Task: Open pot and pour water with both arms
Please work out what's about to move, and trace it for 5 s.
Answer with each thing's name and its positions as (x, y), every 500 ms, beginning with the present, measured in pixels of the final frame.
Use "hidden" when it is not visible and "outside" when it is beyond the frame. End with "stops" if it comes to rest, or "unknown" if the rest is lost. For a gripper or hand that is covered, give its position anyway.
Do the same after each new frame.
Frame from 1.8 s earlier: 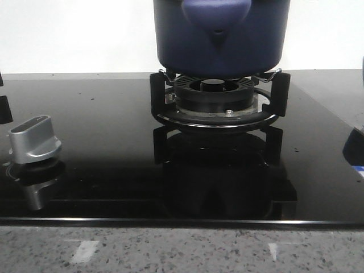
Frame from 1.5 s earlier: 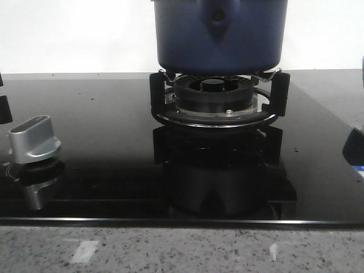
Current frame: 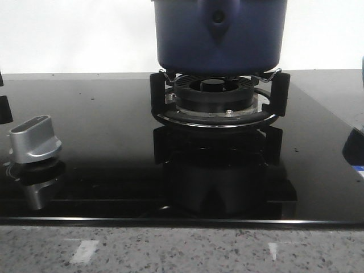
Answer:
blue bowl: (363, 73) (363, 73) (363, 73) (363, 73) (363, 73) (363, 73) (362, 72) (359, 56) (353, 18) hidden hidden

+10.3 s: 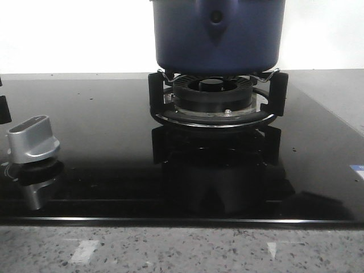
blue bowl: hidden (362, 47) (362, 78) stops

